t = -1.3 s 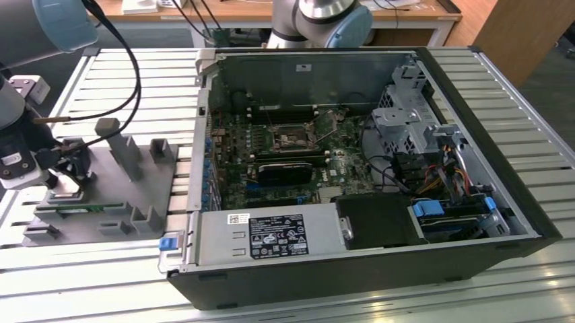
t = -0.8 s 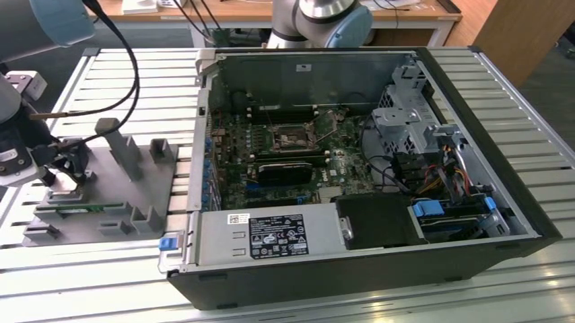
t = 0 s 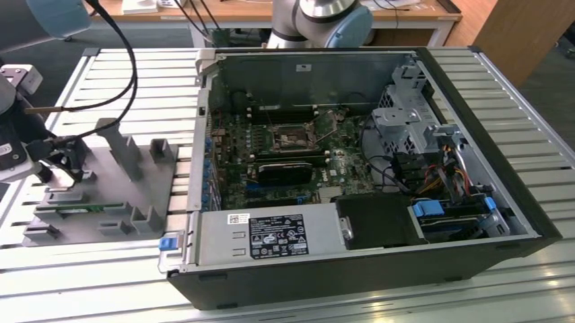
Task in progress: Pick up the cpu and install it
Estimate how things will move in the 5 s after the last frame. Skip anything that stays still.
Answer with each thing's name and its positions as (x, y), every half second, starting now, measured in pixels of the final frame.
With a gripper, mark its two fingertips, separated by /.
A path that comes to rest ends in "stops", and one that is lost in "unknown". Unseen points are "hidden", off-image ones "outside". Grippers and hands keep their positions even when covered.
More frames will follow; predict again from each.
square silver CPU: (59, 179) (58, 178) (56, 176) (55, 174) (54, 172) (53, 171) (52, 170) (51, 169) (50, 168) (48, 166) (45, 163)
gripper: (81, 185)/(54, 186) (77, 182)/(50, 183) (75, 180)/(48, 181) (75, 179)/(47, 180) (74, 178)/(46, 179) (73, 177)/(45, 178) (73, 177)/(45, 178) (72, 176)/(44, 177) (71, 175)/(43, 176) (69, 173)/(41, 174) (68, 171)/(39, 172)

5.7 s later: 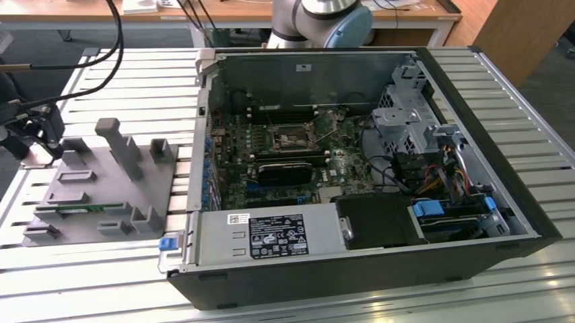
square silver CPU: (38, 156) (31, 150) (27, 146) (23, 142) (20, 139) (18, 136) (15, 134) (11, 131) (7, 126) (3, 121) (1, 116)
gripper: (62, 165)/(32, 165) (55, 158)/(25, 158) (52, 154)/(21, 155) (49, 151)/(18, 151) (47, 149)/(15, 149) (45, 146)/(13, 147) (42, 143)/(10, 144) (39, 140)/(6, 140) (36, 136)/(2, 136) (32, 131)/outside (27, 126)/outside

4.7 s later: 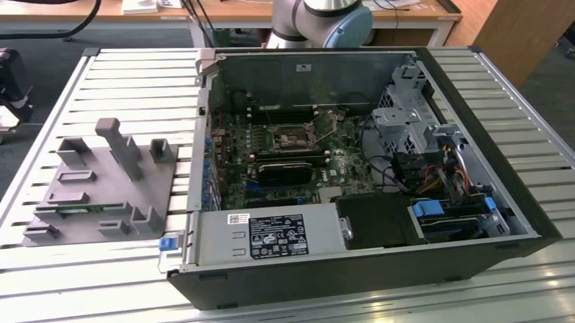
square silver CPU: (2, 119) (1, 114) hidden hidden hidden hidden hidden (0, 88) (0, 87) stops
gripper: (30, 129)/outside (26, 124)/outside (20, 118)/outside (14, 110)/outside (7, 102)/outside (5, 99)/outside (11, 99)/outside (17, 98)/outside (23, 98)/outside (28, 98)/outside (33, 98)/outside

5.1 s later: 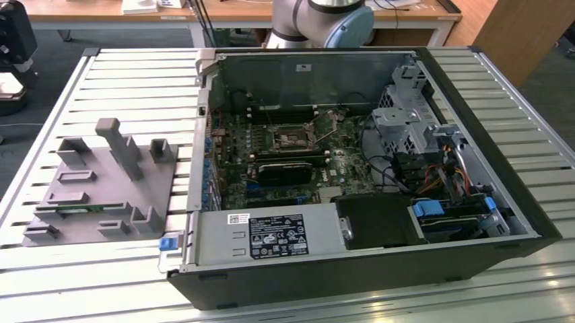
square silver CPU: (5, 86) (9, 86) (14, 86) (20, 86) (26, 86) (32, 86) (37, 85) (43, 85) (48, 85) (54, 85) (62, 84)
gripper: (34, 98)/outside (38, 97)/(1, 98) (43, 97)/(5, 97) (49, 97)/(11, 97) (55, 97)/(18, 97) (61, 96)/(24, 97) (66, 96)/(29, 96) (71, 96)/(34, 96) (76, 96)/(39, 96) (82, 96)/(46, 96) (87, 95)/(51, 96)

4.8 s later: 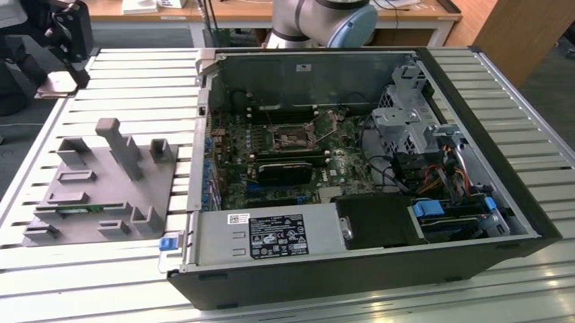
square silver CPU: (58, 84) (67, 84) (75, 84) (83, 84) (92, 83) (102, 83) (112, 82) (121, 82) (131, 82) (139, 81) (150, 80)
gripper: (85, 96)/(49, 96) (91, 95)/(55, 95) (97, 95)/(61, 95) (105, 95)/(69, 95) (116, 94)/(80, 94) (126, 93)/(91, 94) (135, 93)/(100, 93) (145, 92)/(110, 92) (154, 92)/(119, 92) (162, 91)/(128, 91) (172, 90)/(137, 90)

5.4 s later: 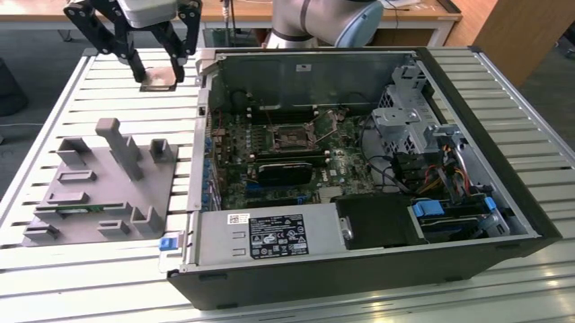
square silver CPU: (159, 79) (170, 78) (180, 76) (190, 74) (199, 73) (208, 71) (217, 69) (226, 67) (236, 66) (248, 63) (255, 62)
gripper: (180, 89)/(146, 89) (190, 88)/(157, 88) (200, 86)/(167, 86) (209, 85)/(177, 85) (218, 83)/(186, 83) (227, 82)/(195, 82) (234, 79)/(203, 79) (243, 77)/(212, 77) (253, 75)/(222, 75) (263, 74)/(232, 73) (275, 71)/(245, 71)

